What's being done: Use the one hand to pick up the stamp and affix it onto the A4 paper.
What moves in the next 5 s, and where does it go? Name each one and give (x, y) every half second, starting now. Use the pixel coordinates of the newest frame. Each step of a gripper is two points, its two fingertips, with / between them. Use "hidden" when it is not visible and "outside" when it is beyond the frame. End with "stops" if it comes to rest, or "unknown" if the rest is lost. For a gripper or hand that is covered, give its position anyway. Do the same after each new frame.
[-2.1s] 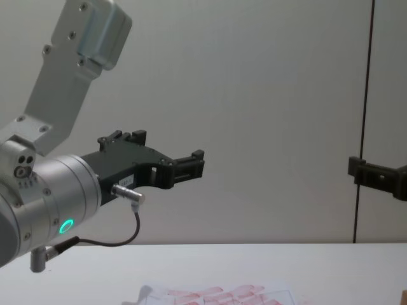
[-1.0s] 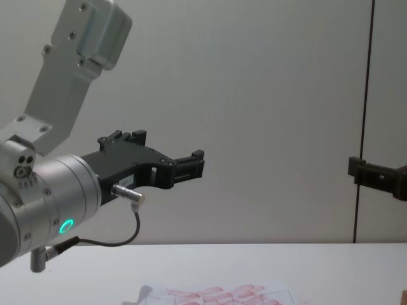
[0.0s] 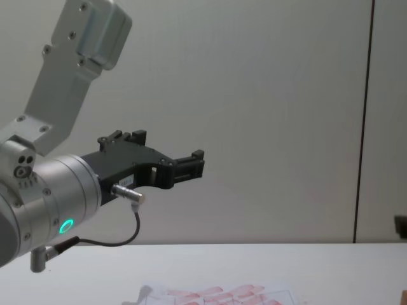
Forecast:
wooden stamp: (405, 299) (405, 299) (405, 299) hidden hidden hidden hidden (405, 295) (399, 263) (353, 277) (307, 290)
right gripper: (399, 225)/(406, 207) (398, 256)/(406, 237) (397, 284)/(406, 264) (397, 298)/(406, 279) (401, 299)/(406, 284) outside outside outside (396, 262)/(406, 248) (350, 274)/(363, 261) (304, 286)/(319, 274)

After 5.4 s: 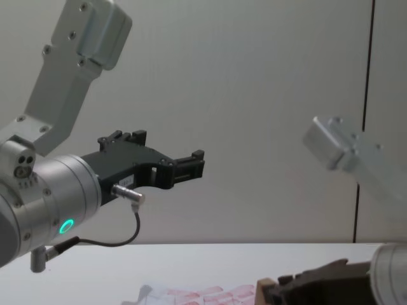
wooden stamp: (270, 301) hidden hidden hidden hidden hidden (320, 252) (378, 267) (403, 280) (405, 292) (405, 297)
right gripper: (267, 295)/(284, 284) outside outside outside outside outside (309, 259)/(328, 248) (368, 274)/(388, 263) (401, 288)/(405, 277) (400, 295)/(406, 282) (390, 285)/(406, 269)

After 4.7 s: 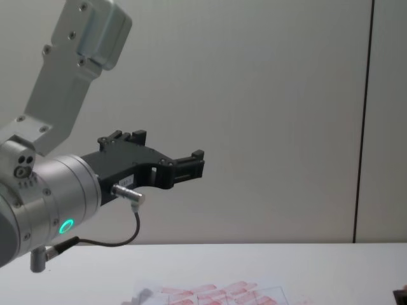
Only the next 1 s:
right gripper: (397, 297)/(406, 283) (385, 277)/(406, 259) (394, 227)/(406, 211)

